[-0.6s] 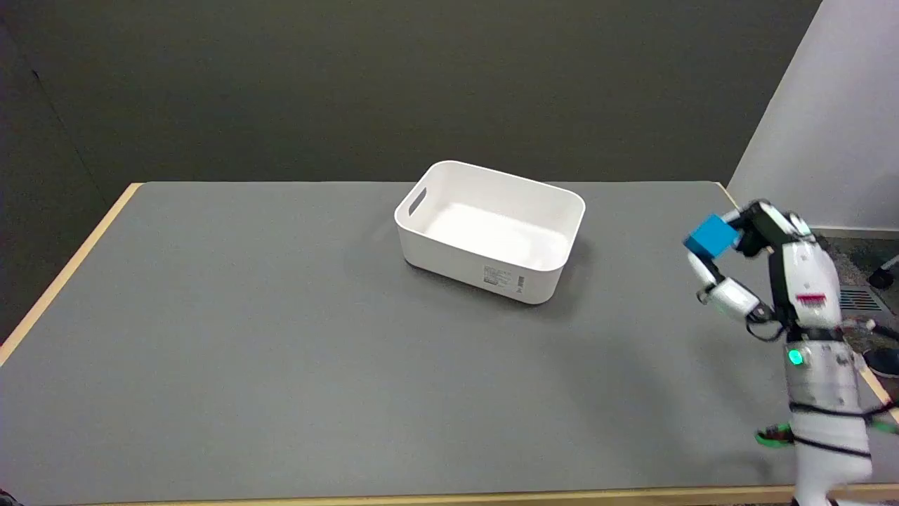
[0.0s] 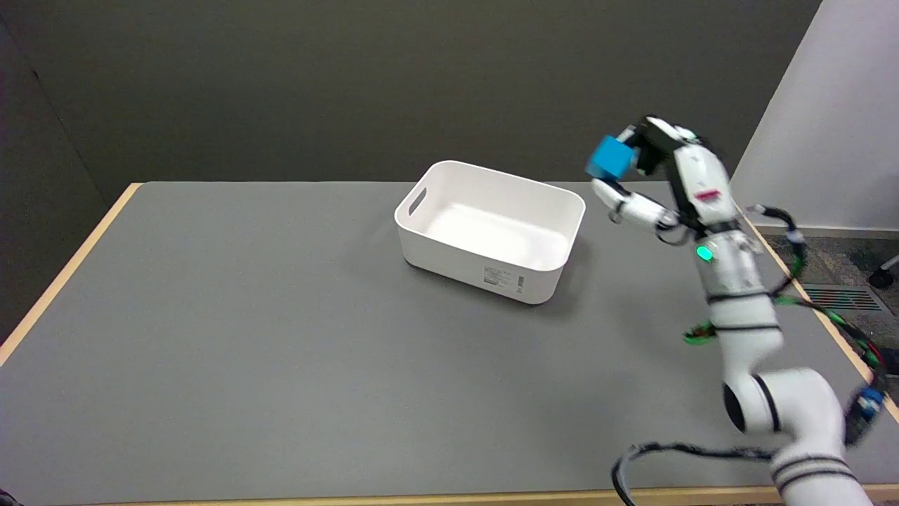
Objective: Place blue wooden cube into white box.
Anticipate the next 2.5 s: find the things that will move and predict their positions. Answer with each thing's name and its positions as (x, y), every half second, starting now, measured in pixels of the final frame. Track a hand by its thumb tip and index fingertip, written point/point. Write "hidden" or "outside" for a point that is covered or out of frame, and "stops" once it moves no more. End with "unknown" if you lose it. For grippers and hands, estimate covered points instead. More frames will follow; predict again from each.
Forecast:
blue wooden cube: (611, 159) (515, 164) (457, 200) (433, 227) (442, 224) (442, 224)
white five-fingered robot hand: (596, 183)/(620, 136) (505, 184)/(521, 143) (462, 207)/(472, 162) (457, 206)/(463, 151) (524, 196)/(533, 140) (669, 204)/(685, 156)

